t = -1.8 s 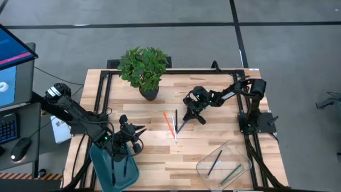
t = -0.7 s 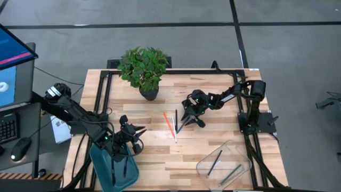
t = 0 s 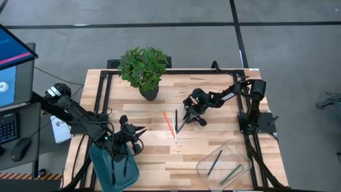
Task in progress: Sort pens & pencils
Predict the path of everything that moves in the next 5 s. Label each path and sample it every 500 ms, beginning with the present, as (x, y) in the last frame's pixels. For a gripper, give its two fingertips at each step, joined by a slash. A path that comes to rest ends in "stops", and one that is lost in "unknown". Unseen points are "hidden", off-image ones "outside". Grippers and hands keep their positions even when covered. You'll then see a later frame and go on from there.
blue pen: (183, 125) (183, 125) (183, 124) (183, 125) (182, 122) (181, 119) (186, 125) (185, 133) (183, 135) (176, 138) (174, 137)
robot's left gripper: (145, 127)/(146, 129) (145, 127)/(146, 129) (145, 128)/(146, 131) (145, 128)/(146, 130) (145, 128)/(146, 130) (145, 126)/(146, 128) (144, 125)/(145, 127) (144, 123)/(145, 125) (144, 119)/(145, 120) stops
robot's right gripper: (186, 124)/(183, 119) (186, 126)/(182, 122) (185, 125)/(183, 122) (184, 124)/(184, 123) (182, 123)/(181, 122) (184, 119)/(183, 117) (189, 123)/(189, 122) (189, 134)/(189, 132) (187, 136)/(186, 134) (178, 137)/(177, 135) (179, 138)/(179, 136)

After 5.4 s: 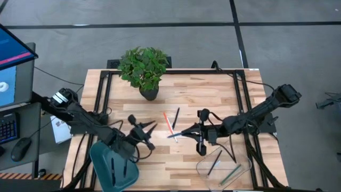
robot's left gripper: (155, 121)/(157, 123) (162, 124)/(164, 129) (168, 128)/(170, 134) (172, 128)/(173, 134) (174, 129)/(173, 136) (174, 131)/(174, 138) stops

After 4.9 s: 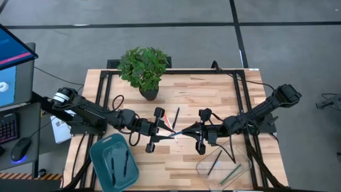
blue pen: (180, 133) (180, 132) (180, 132) (184, 134) (187, 137) (186, 136) (186, 135) (174, 137) (154, 141) (143, 143) hidden
robot's left gripper: (175, 133)/(174, 138) (175, 133)/(175, 134) (176, 132)/(175, 136) (184, 132)/(183, 136) (186, 134)/(186, 137) (186, 136)/(186, 136) (186, 136)/(186, 137) (186, 135)/(186, 136) (164, 135)/(164, 136) (137, 145)/(137, 146) (121, 159)/(121, 160)
robot's right gripper: (182, 132)/(182, 130) (182, 132)/(182, 130) (182, 132)/(182, 130) (181, 131)/(181, 129) (183, 133)/(184, 132) (183, 133)/(184, 132) (183, 134)/(183, 132) (187, 130)/(188, 128) (191, 124)/(192, 122) (189, 119)/(190, 117) (189, 117)/(190, 115)

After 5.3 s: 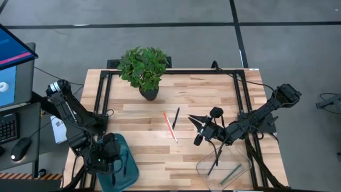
robot's left gripper: (121, 156)/(121, 158) (129, 147)/(129, 150) (143, 121)/(144, 123) (151, 124)/(151, 127) (149, 129)/(149, 132) (149, 130)/(148, 133) stops
robot's right gripper: (189, 117)/(190, 115) (189, 115)/(190, 113) (181, 117)/(181, 115) (188, 116)/(188, 114) (183, 114)/(182, 112) (181, 114)/(181, 113) (177, 111)/(176, 109) (177, 114)/(175, 110) (180, 116)/(176, 112) stops

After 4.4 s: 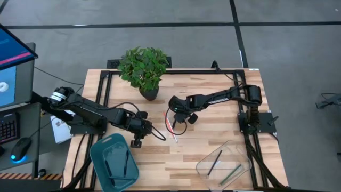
black pen: (176, 118) (176, 118) (175, 119) (175, 119) (174, 120) (173, 121) (172, 125) (175, 134) (175, 127) (174, 120) (190, 129)
orange pencil: (169, 125) (169, 125) (167, 126) (164, 127) (159, 127) (155, 127) stops
white pencil: (172, 130) (172, 130) (169, 130) (166, 131) stops
robot's left gripper: (147, 132)/(146, 135) (147, 132)/(147, 135) (148, 133)/(147, 135) (148, 133)/(147, 135) (147, 133)/(147, 135) (148, 131)/(147, 134) (147, 130)/(147, 133) (143, 123)/(143, 126) (143, 124)/(142, 127) (146, 121)/(146, 124) (149, 120)/(149, 123)
robot's right gripper: (180, 113)/(177, 110) (180, 113)/(177, 110) (179, 114)/(176, 112) (179, 116)/(177, 115) (179, 117)/(177, 116) (178, 119)/(177, 118) (176, 122)/(175, 121) (180, 131)/(179, 130) (172, 127)/(171, 126) (180, 118)/(179, 116) (194, 129)/(193, 127)

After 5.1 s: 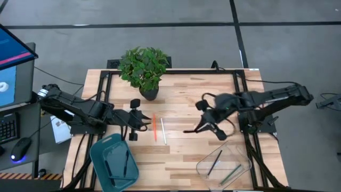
black pen: (194, 131) (198, 135) (191, 132) (183, 129) (178, 126) (177, 124) (176, 124) (173, 123) (170, 123) stops
robot's left gripper: (151, 119)/(151, 123) (159, 119)/(159, 123) (161, 117)/(161, 122) (158, 118)/(159, 123) (157, 117)/(159, 123) (162, 119)/(163, 125) (165, 117)/(165, 123) stops
robot's right gripper: (196, 132)/(195, 130) (196, 136)/(195, 134) (185, 137)/(184, 135) (177, 132)/(176, 130) (175, 124)/(174, 122) (174, 124)/(174, 122) (174, 124)/(174, 122) (171, 123)/(171, 121) (168, 123)/(168, 121) stops

